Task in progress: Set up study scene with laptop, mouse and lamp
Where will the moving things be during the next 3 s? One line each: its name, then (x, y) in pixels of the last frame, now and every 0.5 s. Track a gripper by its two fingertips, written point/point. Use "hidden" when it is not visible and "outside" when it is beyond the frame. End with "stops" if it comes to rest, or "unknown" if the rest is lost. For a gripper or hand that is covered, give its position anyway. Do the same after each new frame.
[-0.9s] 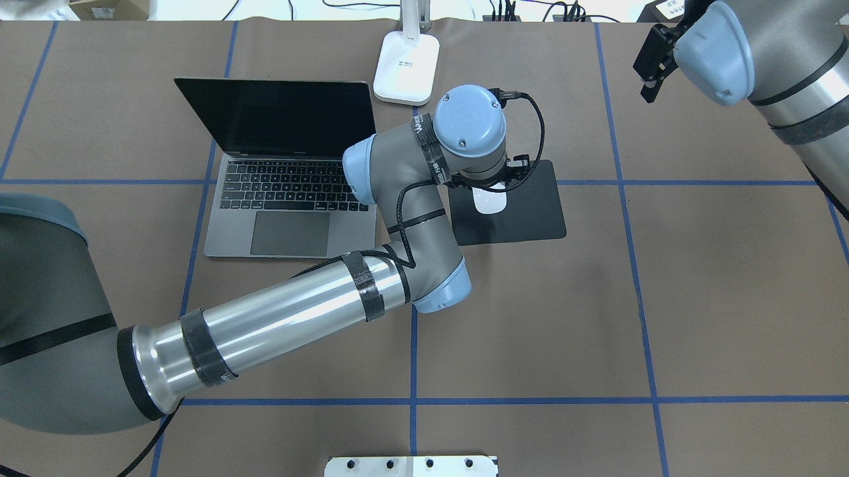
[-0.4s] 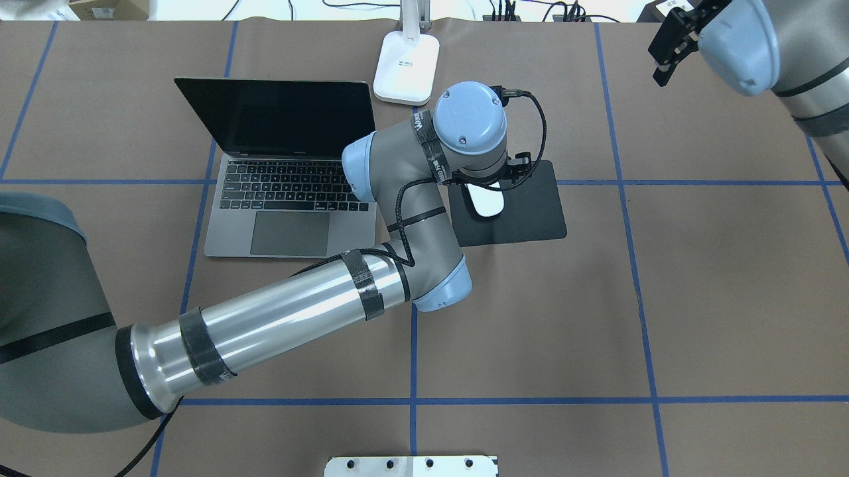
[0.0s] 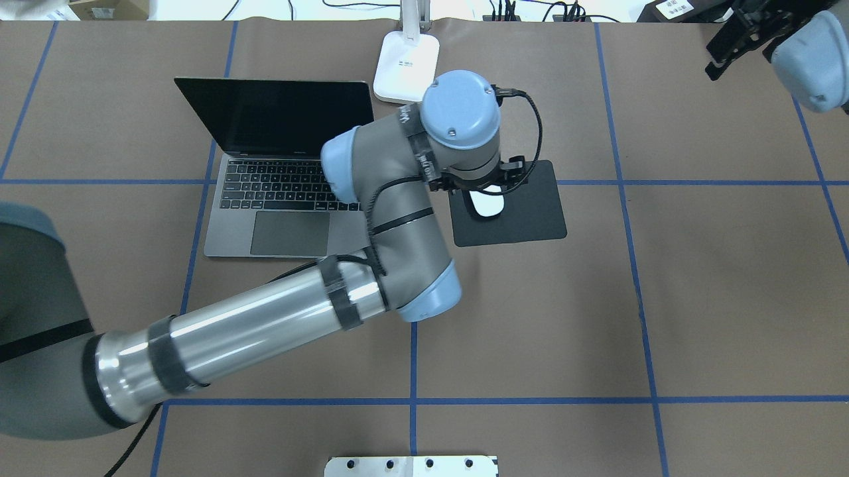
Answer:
robot's left gripper: (453, 188)/(504, 185) (374, 212)/(430, 215) (249, 217)/(306, 226) (110, 213)/(164, 226) outside/(2, 204) outside outside
robot's right gripper: (711, 76)/(765, 59) (775, 84)/(831, 71) (831, 100)/outside outside outside outside outside

